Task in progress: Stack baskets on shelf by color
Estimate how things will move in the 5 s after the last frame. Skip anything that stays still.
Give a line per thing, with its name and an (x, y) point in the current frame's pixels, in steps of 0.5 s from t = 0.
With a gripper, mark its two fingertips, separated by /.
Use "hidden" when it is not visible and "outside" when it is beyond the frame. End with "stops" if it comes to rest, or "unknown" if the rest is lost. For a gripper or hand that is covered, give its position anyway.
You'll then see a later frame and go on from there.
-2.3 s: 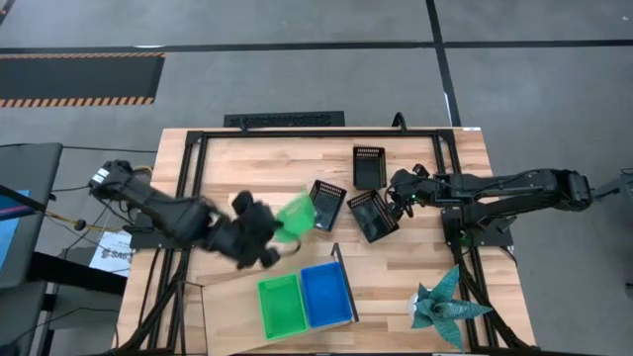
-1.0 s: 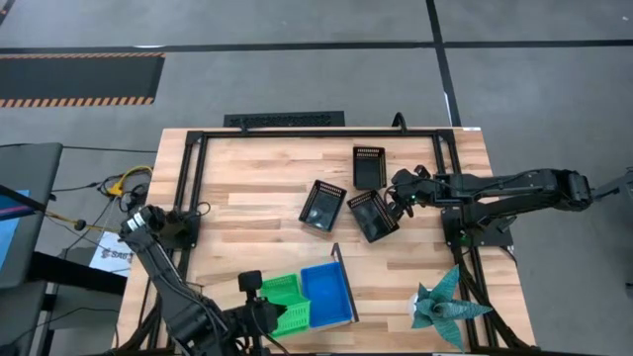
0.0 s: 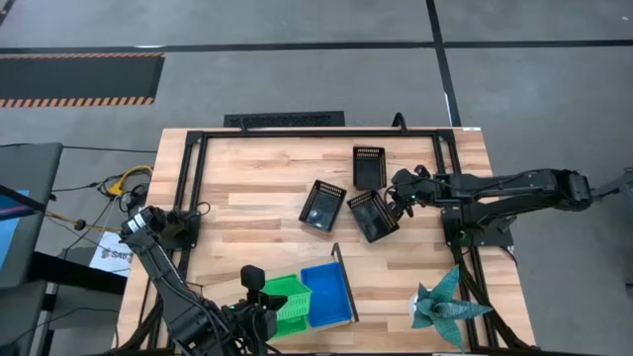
robot's left gripper: (286, 298)/(286, 298) (288, 300)/(288, 300) (283, 315)/(282, 321) (266, 319)/(265, 324) (271, 324)/(271, 326) (277, 319)/(277, 319) (274, 324)/(274, 324) (275, 321)/(275, 325) (281, 317)/(281, 328) (245, 306)/(246, 308) (266, 330)/(266, 330)

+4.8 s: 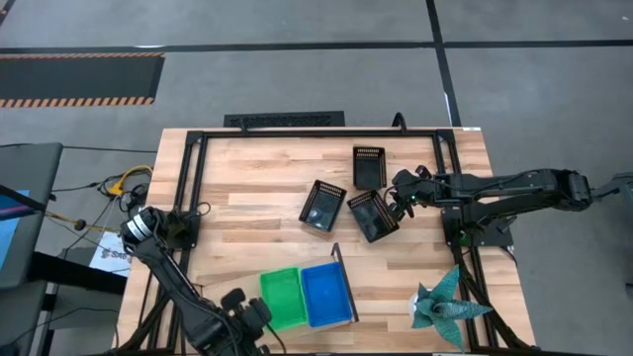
black plastic basket: (322, 206) (322, 206) (322, 206) (322, 206) (322, 206) (322, 206) (322, 206) (313, 202) (291, 193) (250, 225) (231, 275)
robot's left gripper: (263, 325)/(263, 325) (257, 326)/(257, 326) (270, 262)/(273, 268) (278, 176)/(284, 185) (313, 192)/(313, 201) (315, 214)/(312, 223) (312, 224)/(309, 232) (308, 221)/(308, 222) (299, 210)/(299, 210) (254, 246)/(254, 246) (233, 308)/(233, 308)

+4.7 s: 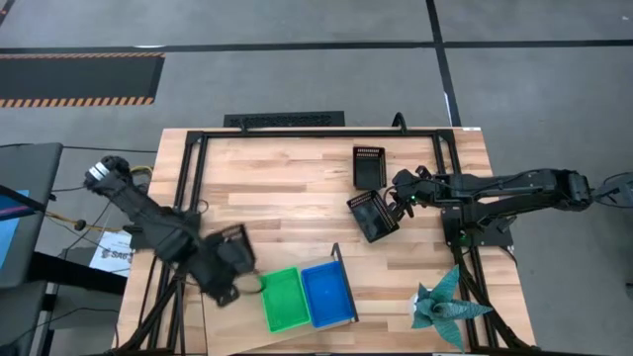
black plastic basket: (231, 252) (230, 291) (233, 306) (235, 310) stops
black plastic basket: (373, 216) (373, 216) (373, 216) (373, 216) (373, 216) (373, 216) (363, 219) (350, 223) (337, 226) (337, 226) (330, 223)
black plastic basket: (369, 168) (369, 168) (369, 168) (369, 168) (369, 168) (369, 168) (366, 168) (363, 168) (359, 168) (346, 172) (341, 173)
robot's left gripper: (238, 275)/(238, 275) (232, 327)/(232, 327) (237, 340)/(238, 341) (236, 339)/(238, 347) (246, 340)/(247, 352) (284, 286)/(284, 300) (289, 265)/(290, 278) (288, 245)/(291, 257) (287, 244)/(290, 256) (285, 238)/(289, 250) (284, 239)/(288, 251)
robot's right gripper: (389, 193)/(394, 188) (389, 193)/(394, 188) (389, 193)/(394, 188) (389, 193)/(394, 188) (389, 193)/(394, 188) (392, 202)/(398, 199) (339, 202)/(342, 197) (373, 172)/(379, 168) (350, 182)/(355, 178) (333, 193)/(336, 187) (373, 255)/(374, 247)

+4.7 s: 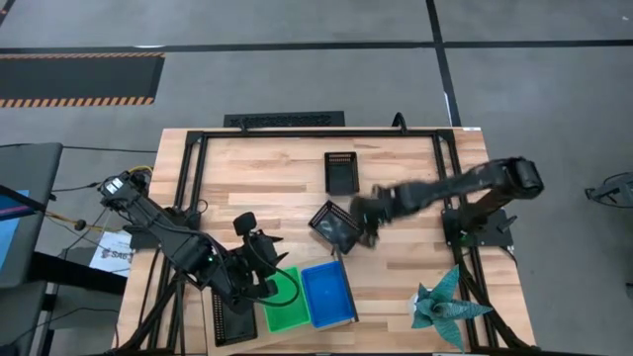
black plastic basket: (337, 226) (326, 220) (315, 214) (315, 214) (315, 214) (315, 214) (315, 214) (314, 213) (310, 210) (300, 202) (281, 215)
robot's left gripper: (284, 239)/(288, 251) (284, 238)/(288, 250) (284, 217)/(291, 227) (278, 187)/(285, 195) (291, 186)/(298, 192) (293, 203)/(295, 212) (291, 210)/(287, 219) (293, 211)/(286, 217) (293, 211)/(288, 215) (288, 214)/(288, 214) (281, 231)/(281, 231)
robot's right gripper: (359, 225)/(362, 218) (358, 245)/(359, 238) (342, 217)/(344, 210) (357, 236)/(358, 228) (362, 246)/(364, 237) (364, 247)/(365, 239) (364, 247)/(366, 239) (367, 247)/(368, 239) (367, 252)/(369, 244) (367, 259)/(368, 250) (366, 259)/(367, 251)

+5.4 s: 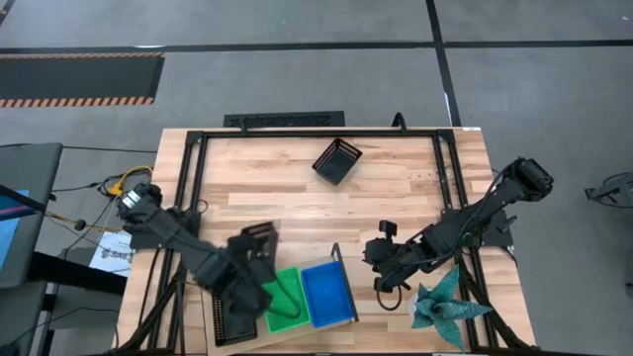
black plastic basket: (256, 250) (241, 274) (226, 298) (221, 306) (224, 303) (227, 305) (228, 307) stops
robot's left gripper: (256, 275)/(256, 275) (226, 317)/(226, 317) (224, 330)/(224, 330) (218, 341)/(218, 341) (229, 334)/(229, 334) (232, 331)/(233, 332) (230, 329)/(231, 330) (226, 325)/(228, 332) (278, 257)/(281, 264) (295, 216)/(297, 223) (291, 211)/(293, 217)
robot's right gripper: (364, 261)/(365, 252) (361, 262)/(362, 254) (360, 262)/(361, 254) (360, 262)/(361, 254) (360, 262)/(361, 254) (360, 262)/(362, 254) (361, 262)/(362, 254) (361, 262)/(362, 254) (361, 260)/(363, 252) (368, 166)/(374, 162) (364, 135)/(370, 132)

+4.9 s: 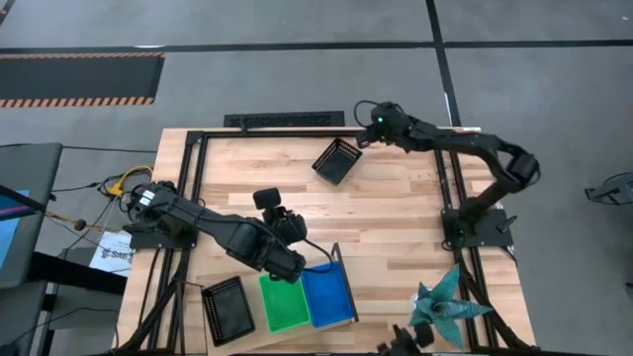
black plastic basket: (337, 161) (331, 163) (322, 167) (312, 175) (312, 175) (312, 175) (312, 175) (312, 175) (311, 172) (304, 185) (295, 210)
robot's left gripper: (291, 211)/(293, 217) (291, 216)/(293, 223) (290, 221)/(292, 227) (287, 193)/(291, 198) (298, 179)/(301, 184) (299, 187)/(298, 193) (300, 188)/(298, 197) (300, 185)/(300, 195) (303, 186)/(303, 187) (300, 195)/(300, 195) (286, 259)/(286, 260)
robot's right gripper: (367, 131)/(373, 129) (359, 143)/(365, 140) (345, 169)/(348, 165) (345, 179)/(346, 174) (366, 192)/(367, 185) (373, 200)/(374, 192) (373, 206)/(374, 198) (373, 206)/(374, 198) (374, 209)/(374, 202) stops

